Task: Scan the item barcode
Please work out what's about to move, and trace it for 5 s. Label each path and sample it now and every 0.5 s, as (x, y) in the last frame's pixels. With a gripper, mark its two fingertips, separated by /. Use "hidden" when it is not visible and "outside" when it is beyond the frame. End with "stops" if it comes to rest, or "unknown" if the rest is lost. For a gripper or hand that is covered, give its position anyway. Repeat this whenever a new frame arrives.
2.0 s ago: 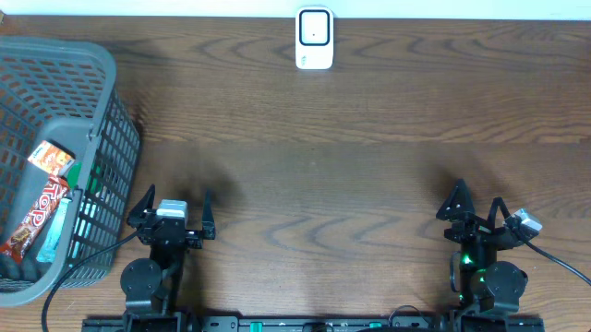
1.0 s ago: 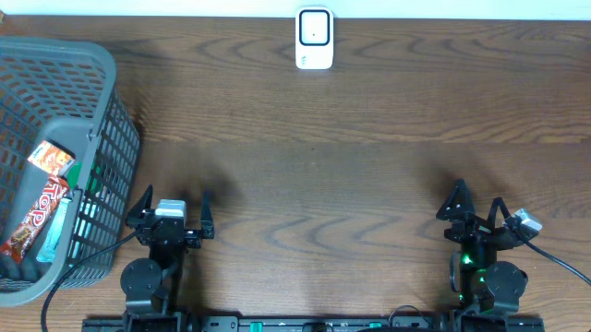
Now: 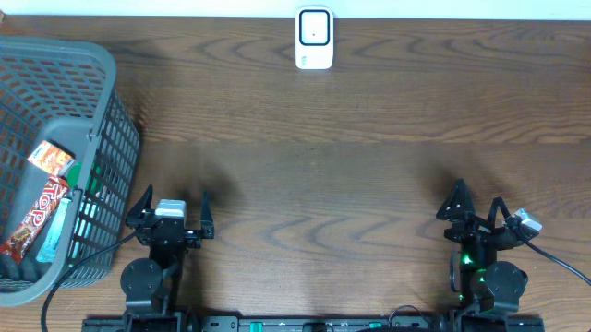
robot's left gripper: (153, 187)/(204, 191) (153, 187)/(204, 191) (153, 187)/(204, 191) (153, 187)/(204, 191) (184, 184)/(230, 200) (189, 175)/(235, 191) (222, 151)/(256, 175) (29, 114)/(93, 81) outside/(28, 104) (42, 178)/(69, 135) (75, 201)/(99, 163)

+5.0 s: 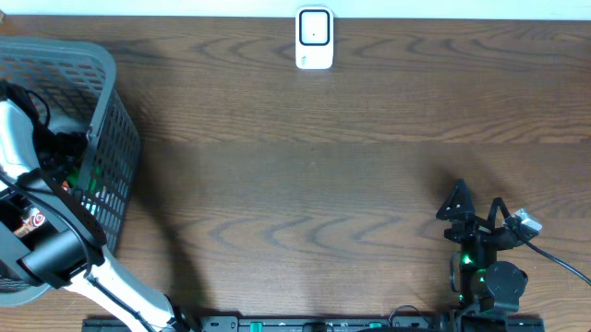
white jar with green lid: (85, 178) (84, 181) (82, 180) (54, 148) (153, 133) (261, 121) (283, 129) (283, 143) (283, 157) stops
robot's left gripper: (75, 201)/(99, 163) (92, 206)/(113, 174) (87, 204)/(106, 177) (40, 167)/(59, 133) (117, 101)/(143, 71) (259, 118)/(291, 104) (286, 167)/(315, 158) (275, 180)/(296, 160) (272, 173)/(302, 146) (63, 127)/(109, 79) outside/(7, 132)

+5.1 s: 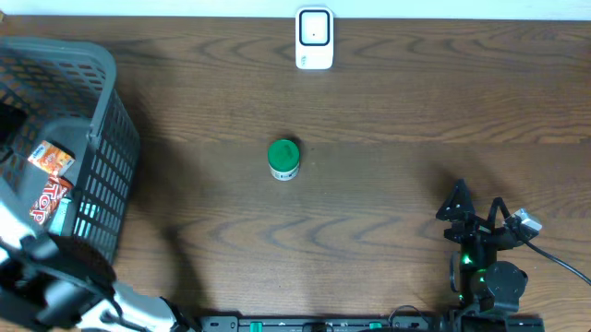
small orange pack: (51, 159) (47, 159) (47, 159) (47, 159) (47, 159) (49, 158) (49, 158) hidden hidden (338, 167) (338, 167)
robot's left gripper: outside/(13, 131) (7, 175)/(39, 139) (23, 177)/(49, 141) (25, 181)/(47, 145) (32, 179)/(53, 143) (37, 174)/(55, 147) (42, 170)/(54, 154) (6, 137)/(19, 117) (198, 84)/(217, 72) (329, 151)/(350, 149) (318, 168)/(356, 162)

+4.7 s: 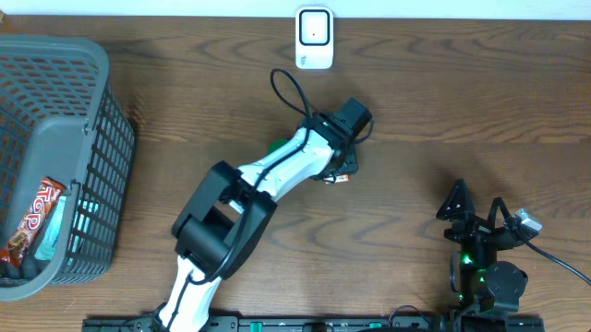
light teal packet: (54, 227) (54, 227) hidden (54, 227) (54, 227) (54, 227) (54, 228) (51, 233) (45, 242) (43, 244) (44, 222)
robot's left gripper: (327, 168)/(345, 165) (319, 132)/(363, 132) (88, 91)/(138, 57) outside/(23, 114) (58, 201)/(84, 165) (59, 217)/(86, 184) (57, 226)/(88, 196) (44, 235)/(81, 212) (49, 242)/(79, 226) (70, 238)/(73, 237) (54, 222)/(55, 222)

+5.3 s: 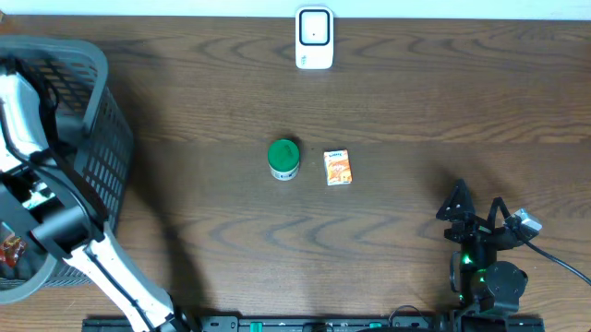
light teal packet: (44, 189) (54, 143) hidden (294, 103) (319, 125) (353, 138) (363, 164) (362, 166) (359, 166) stops
robot's left gripper: (46, 195)/(47, 194) (43, 134)/(45, 133) (121, 79)/(123, 78) (262, 92)/(264, 91) (325, 122)/(327, 123) (352, 142)/(353, 143) (356, 168)/(357, 168) (350, 162)/(359, 167) (316, 145)/(342, 156) (291, 80)/(329, 98) (18, 93)/(66, 58)

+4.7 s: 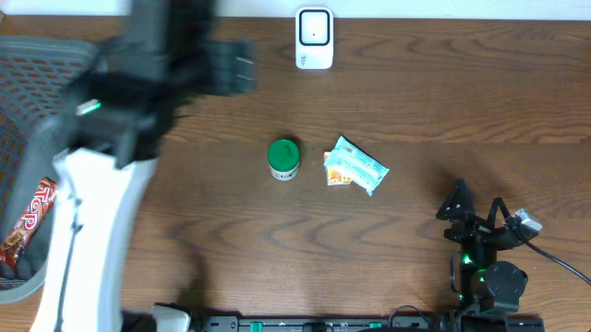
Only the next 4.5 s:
red candy bar: (30, 221) hidden hidden (30, 221) (30, 221) (30, 221) (30, 221) (24, 228) stops
robot's left gripper: (189, 49)/(242, 52) outside/(10, 89) (21, 170)/(49, 135) (46, 183)/(74, 155) (56, 190)/(83, 163) (41, 191)/(73, 165) (33, 190)/(69, 167) (6, 220)/(46, 199) (27, 224)/(42, 216) (37, 219)/(39, 218)

